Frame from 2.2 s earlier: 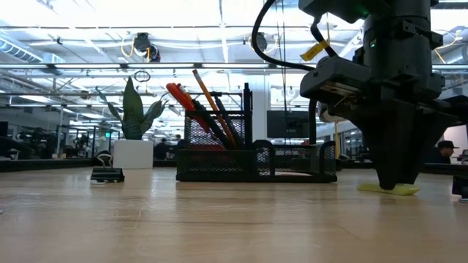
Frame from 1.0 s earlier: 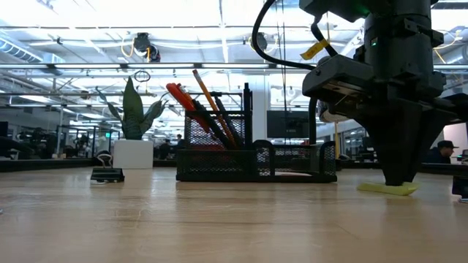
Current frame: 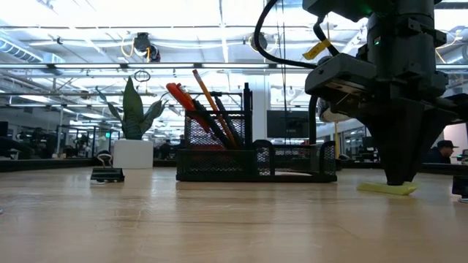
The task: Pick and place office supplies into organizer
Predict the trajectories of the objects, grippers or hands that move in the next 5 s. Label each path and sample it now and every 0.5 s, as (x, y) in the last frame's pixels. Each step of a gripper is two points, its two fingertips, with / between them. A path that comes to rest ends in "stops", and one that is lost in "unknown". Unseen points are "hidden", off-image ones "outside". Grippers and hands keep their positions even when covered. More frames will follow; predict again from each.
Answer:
yellow eraser: (388, 188) (372, 184) (367, 183) (360, 182) (355, 180) stops
right gripper: (395, 185)/(404, 184) (380, 178)/(385, 177) (374, 176)/(381, 175) (365, 173)/(371, 172) (358, 170)/(363, 169) (358, 170)/(363, 169) (360, 170)/(365, 169) (356, 157)/(361, 156) (350, 140)/(355, 140) (342, 131)/(347, 131) (338, 122)/(351, 131)

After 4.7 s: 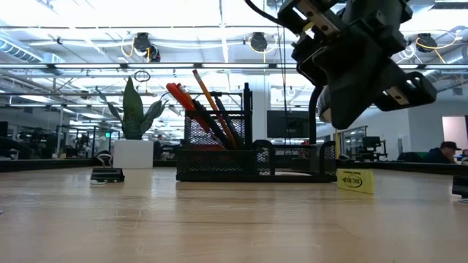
right gripper: (339, 129)/(343, 129) (338, 118)/(356, 132) (352, 119)/(379, 141) (346, 135)/(373, 155) (340, 151)/(368, 169) (344, 162)/(371, 176) (340, 162)/(367, 177) (340, 170)/(369, 182) (339, 175)/(369, 184) (347, 181)/(369, 181) (347, 185)/(363, 182)

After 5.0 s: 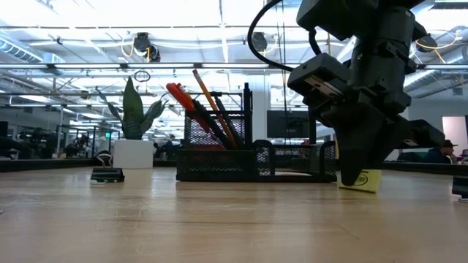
yellow eraser: (359, 180) (336, 139) hidden hidden hidden hidden hidden hidden hidden hidden hidden
right gripper: (347, 185)/(363, 182) (327, 144)/(338, 143) outside outside outside outside outside outside outside outside outside

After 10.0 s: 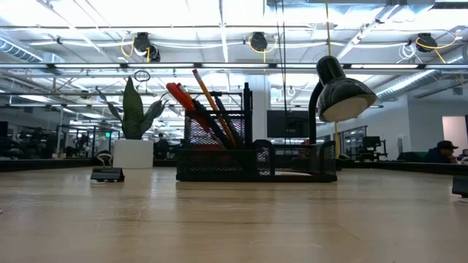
yellow eraser: hidden hidden hidden hidden (192, 32) (197, 53) (206, 87) (214, 122) (214, 114) (214, 105) (215, 102)
black mesh desk organizer: (250, 152) (250, 152) (250, 152) (250, 152) (250, 152) (250, 152) (250, 152) (250, 152) (254, 152) (258, 152) (261, 152)
left gripper: outside outside outside outside (180, 35)/(182, 38) (185, 56)/(187, 58) (195, 90)/(196, 91) (204, 125)/(205, 124) (204, 117)/(206, 117) (204, 109)/(206, 109) (204, 106)/(207, 106)

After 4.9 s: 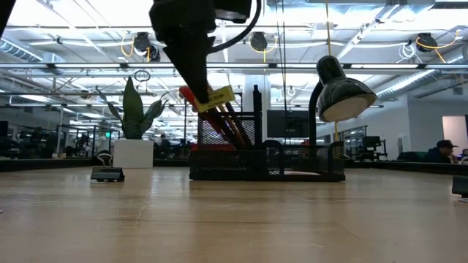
yellow eraser: (214, 99) (217, 116) (219, 124) (219, 125) (223, 138) (221, 148) (218, 152) (218, 152) (220, 150) (225, 146) (227, 144)
left gripper: (204, 102)/(206, 103) (206, 120)/(208, 119) (207, 128)/(209, 128) (208, 129)/(210, 129) (212, 141)/(214, 140) (210, 150)/(212, 149) (207, 153)/(209, 153) (207, 154)/(209, 153) (209, 153)/(211, 153) (215, 150)/(217, 149) (218, 148)/(220, 148)

